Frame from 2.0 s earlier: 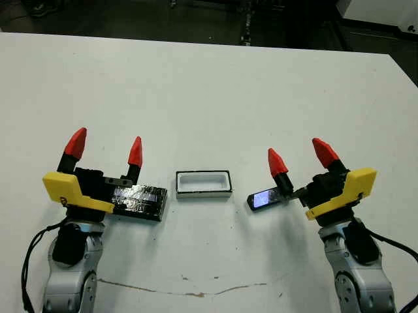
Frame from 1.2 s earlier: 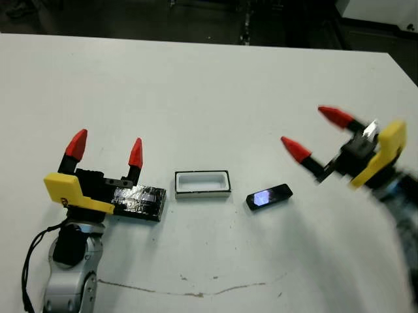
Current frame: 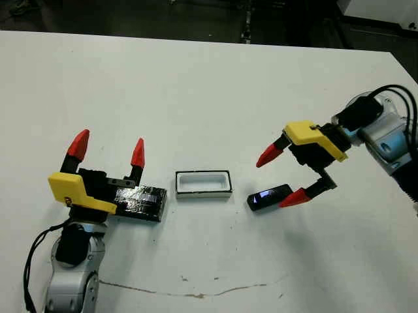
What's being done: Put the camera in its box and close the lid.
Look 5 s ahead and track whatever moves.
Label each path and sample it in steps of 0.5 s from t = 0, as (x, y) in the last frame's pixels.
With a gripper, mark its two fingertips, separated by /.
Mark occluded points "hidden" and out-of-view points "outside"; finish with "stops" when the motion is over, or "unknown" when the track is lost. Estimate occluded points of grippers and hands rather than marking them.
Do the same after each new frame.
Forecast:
small black camera: (270, 197) (270, 197) (270, 197) (270, 197) (270, 197) (268, 188) (252, 157) (228, 162) (203, 167) (198, 169) (198, 171)
right gripper: (280, 206)/(256, 166) (277, 211)/(255, 174) (278, 219)/(257, 182) (272, 215)/(259, 188) (266, 207)/(261, 191) (263, 198)/(259, 182) (247, 166)/(246, 150) (223, 171)/(221, 155) (198, 175)/(197, 160) (192, 177)/(191, 162) (191, 180)/(191, 164)

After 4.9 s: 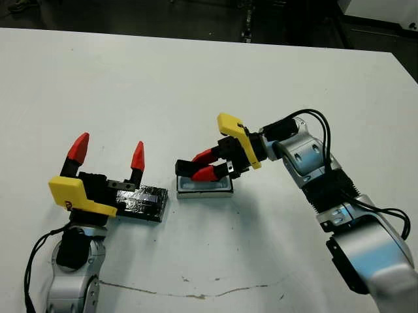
small black camera: (197, 170) (201, 176) (202, 179) (204, 179) stops
left gripper: (88, 132)/(141, 141) (88, 133)/(141, 141) (88, 133)/(141, 142) (88, 134)/(141, 142) (88, 133)/(141, 142) (87, 133)/(141, 142) (87, 133)/(141, 142) (87, 133)/(140, 142) (90, 119)/(140, 139) (92, 106)/(139, 137) (114, 110)/(125, 164)
right gripper: (191, 179)/(191, 163) (193, 184)/(193, 169) (195, 187)/(195, 172) (198, 188)/(197, 172) (201, 186)/(199, 171) (213, 172)/(217, 150) (225, 158)/(236, 129) (236, 143)/(255, 108) (270, 148)/(282, 128) (303, 152)/(309, 148) (306, 154)/(310, 153)

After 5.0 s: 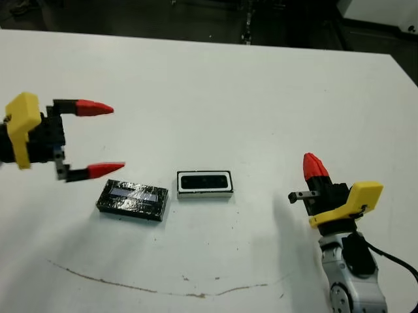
glossy black box lid: (132, 200) (132, 200) (132, 200) (132, 200) (132, 200) (132, 200) (133, 200) (136, 200) (138, 200) (129, 168) (150, 155)
left gripper: (114, 110)/(125, 164) (136, 136)/(126, 186) (144, 156)/(132, 204) (146, 165)/(132, 214) (149, 174)/(134, 223) (150, 182)/(135, 230) (148, 181)/(139, 225) (145, 182)/(142, 219) (142, 184)/(144, 215) (126, 154)/(133, 183) (147, 140)/(155, 170)
right gripper: (306, 154)/(310, 153) (308, 153)/(312, 152) (306, 153)/(311, 153) (305, 155)/(309, 154) (303, 157)/(307, 156) (302, 158)/(306, 157) (301, 159)/(305, 158) (299, 159)/(304, 158) stops

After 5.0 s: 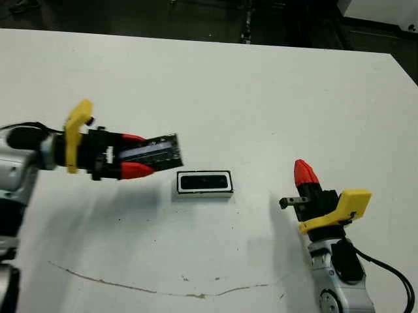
glossy black box lid: (150, 155) (174, 165) (187, 173) (194, 175) (201, 176) (209, 177) (210, 178) (203, 179) (198, 179) (196, 178) (195, 176)
left gripper: (147, 140)/(155, 170) (172, 151)/(179, 180) (185, 159)/(191, 187) (192, 162)/(198, 189) (200, 162)/(207, 190) (208, 163)/(215, 190) (210, 164)/(216, 191) (203, 164)/(210, 192) (197, 164)/(205, 191) (193, 163)/(203, 190) (194, 163)/(203, 190)

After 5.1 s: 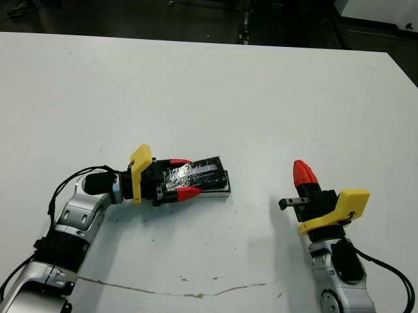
glossy black box lid: (195, 175) (198, 177) (197, 177) (195, 177) (194, 177) (194, 178) (196, 178) (203, 178) (210, 179) (212, 181) (208, 181)
left gripper: (194, 163)/(203, 190) (195, 164)/(203, 191) (194, 164)/(201, 191) (192, 164)/(199, 191) (191, 165)/(199, 192) (191, 165)/(199, 192) (193, 165)/(201, 193) (200, 165)/(209, 193) (208, 165)/(216, 193) (214, 167)/(219, 196) (212, 155)/(218, 197)

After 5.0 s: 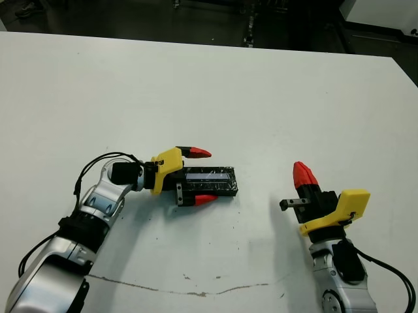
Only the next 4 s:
left gripper: (212, 155)/(218, 197) (174, 157)/(182, 199) (136, 160)/(146, 201) (157, 156)/(165, 184) (178, 151)/(184, 167) (199, 147)/(202, 150) (200, 149)/(203, 151) (186, 145)/(189, 147) (123, 115)/(128, 117)
right gripper: (295, 162)/(300, 162) (295, 162)/(300, 162) (295, 162)/(300, 162) (295, 162)/(299, 161) (294, 162)/(298, 161) (293, 162)/(298, 160) (292, 162)/(297, 161) (294, 161)/(298, 161) (300, 154)/(304, 153)

